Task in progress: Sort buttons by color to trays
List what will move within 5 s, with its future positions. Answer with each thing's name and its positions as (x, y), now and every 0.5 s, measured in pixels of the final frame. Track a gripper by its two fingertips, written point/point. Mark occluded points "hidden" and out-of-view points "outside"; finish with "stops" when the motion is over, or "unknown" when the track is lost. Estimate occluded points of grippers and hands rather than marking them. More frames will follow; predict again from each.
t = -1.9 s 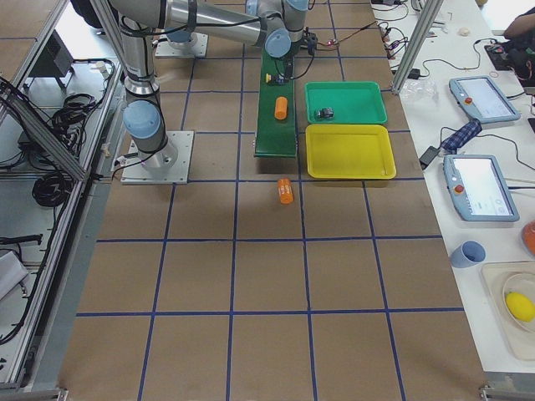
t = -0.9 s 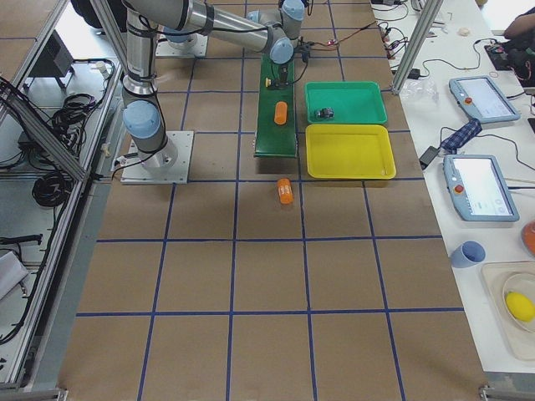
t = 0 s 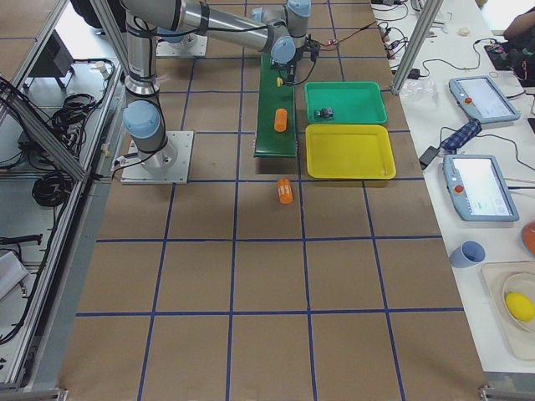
yellow-capped push button: (285, 82) (302, 105) (318, 129) (330, 147) (329, 154) stops
green-capped push button: hidden hidden hidden (280, 70) (280, 73) (280, 75) (280, 78) (279, 80) (279, 83) (282, 84) (291, 82)
orange cylinder: (281, 119) (281, 123) (281, 126) (281, 130) (281, 133) (281, 136) (281, 139) (281, 142) (281, 145) (279, 153) (273, 167)
robot's left gripper: (289, 4)/(292, 13) outside stops
robot's right gripper: (288, 80)/(288, 86) (318, 97)/(317, 104) (331, 130)/(331, 137) (332, 145)/(332, 152) (333, 141)/(333, 155) (331, 120)/(331, 136) (309, 79)/(309, 94) (291, 76)/(289, 90) (288, 75)/(286, 90) (285, 80)/(284, 94) (285, 86)/(284, 93)

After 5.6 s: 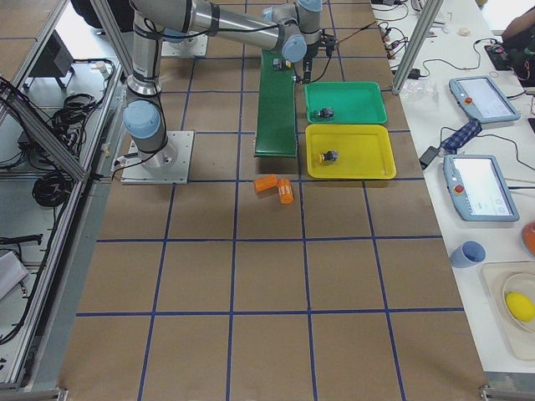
green-capped push button: (302, 79) (310, 87) (317, 94) (325, 101) stops
yellow-capped push button: (282, 64) (282, 67) (282, 69) (282, 72) (281, 75) (281, 78) (281, 80) (281, 83) (281, 86) (281, 88) (281, 90)
robot's right gripper: (309, 77)/(309, 83) (330, 83)/(331, 90) (329, 90)/(331, 97) (325, 79)/(328, 93) (306, 71)/(307, 86) (291, 72)/(290, 87) (291, 72)/(290, 87) (289, 72)/(288, 87) (290, 72)/(289, 86) (289, 76)/(288, 90) (287, 82)/(287, 95)

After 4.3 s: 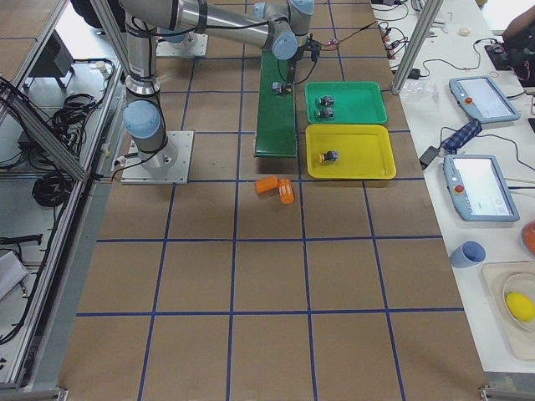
yellow-capped push button: (281, 88) (281, 89) (281, 91) (281, 93) (306, 100) (325, 110) (333, 122) (333, 132) (332, 141) stops
robot's right gripper: (289, 75)/(288, 89) (289, 80)/(288, 93) (283, 88)/(281, 100) (281, 93)/(281, 99) (303, 93)/(302, 100) (328, 113)/(329, 120) (337, 123)/(338, 130) (335, 135)/(337, 143) (334, 126)/(337, 141) (319, 98)/(322, 114) (282, 71)/(281, 88)

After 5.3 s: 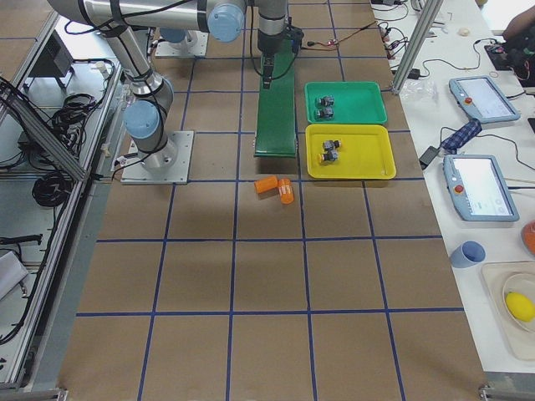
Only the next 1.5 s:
robot's right gripper: (268, 72)/(266, 88) (273, 64)/(272, 80) stops

